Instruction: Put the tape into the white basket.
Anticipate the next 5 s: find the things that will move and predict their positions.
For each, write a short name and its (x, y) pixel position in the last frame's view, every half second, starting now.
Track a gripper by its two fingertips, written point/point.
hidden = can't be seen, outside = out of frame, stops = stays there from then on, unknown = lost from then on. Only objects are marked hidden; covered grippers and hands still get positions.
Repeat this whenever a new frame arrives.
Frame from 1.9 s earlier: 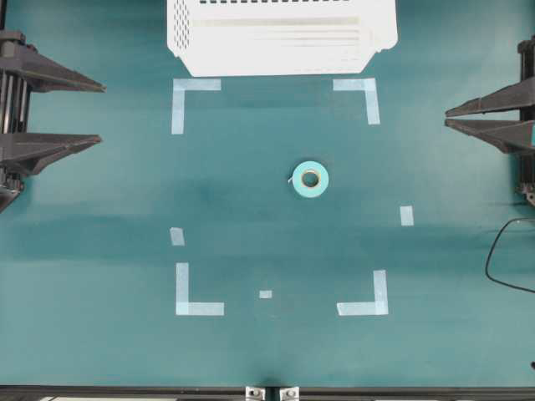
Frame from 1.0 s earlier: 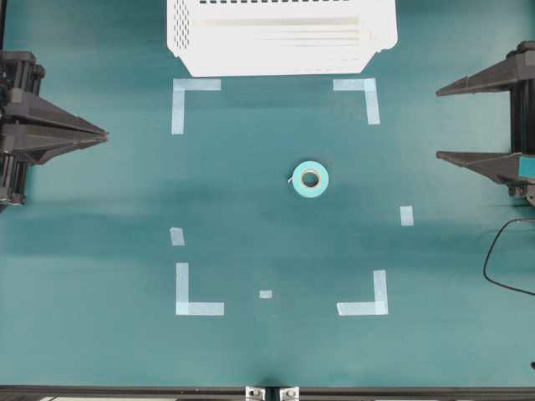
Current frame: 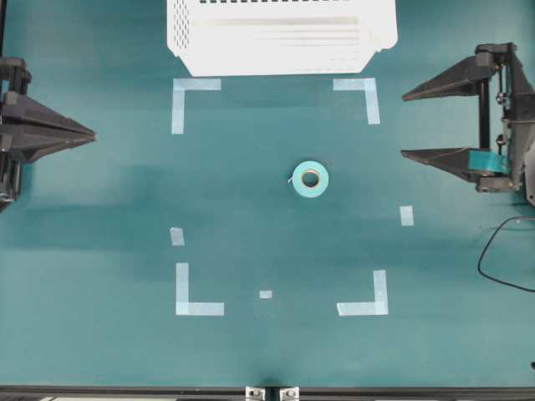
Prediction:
robot's left gripper: (96, 134)/(96, 134) (91, 138)/(91, 139) (92, 140)/(92, 140) (92, 143)/(92, 143) (84, 143)/(84, 144) stops
robot's right gripper: (410, 158)/(409, 94) (388, 160)/(391, 99) (368, 163)/(373, 105) (354, 166)/(360, 110) (339, 171)/(346, 118) (332, 181)/(338, 129) (320, 190)/(324, 139) (315, 197)/(320, 147) (312, 201)/(316, 151) (309, 202)/(314, 153) (307, 202)/(312, 153)

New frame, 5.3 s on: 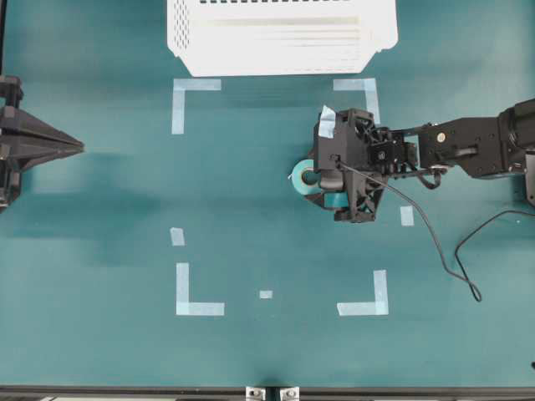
teal tape roll: (310, 178) (309, 177) (318, 168) (325, 149) (332, 131) (338, 76) (339, 21) (319, 2) (312, 0) (306, 11) (302, 22)
robot's right gripper: (308, 199)/(312, 157) (310, 195)/(313, 160) (316, 188)/(320, 151) (324, 172)/(328, 131) (333, 153)/(337, 110) (334, 95)/(345, 54) (334, 33)/outside (310, 6)/outside (301, 7)/outside (298, 13)/outside (299, 55)/(319, 4)

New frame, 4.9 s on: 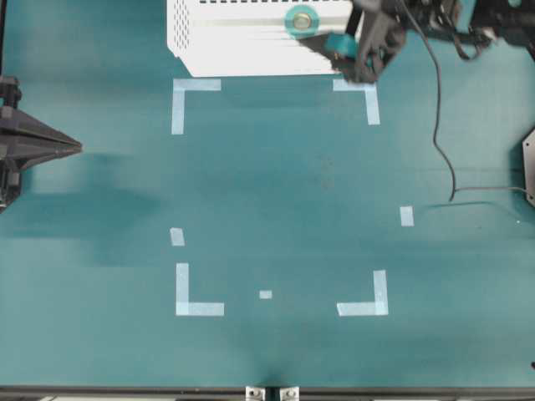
robot's right gripper: (297, 39)/outside (314, 125)/(323, 69) (333, 156)/(337, 99) (367, 156)/(370, 97) (435, 154)/(436, 93) (473, 158)/(472, 99) (470, 165)/(470, 110) (469, 170)/(469, 116) (469, 170)/(469, 116) (469, 174)/(469, 121) (470, 176)/(469, 123)

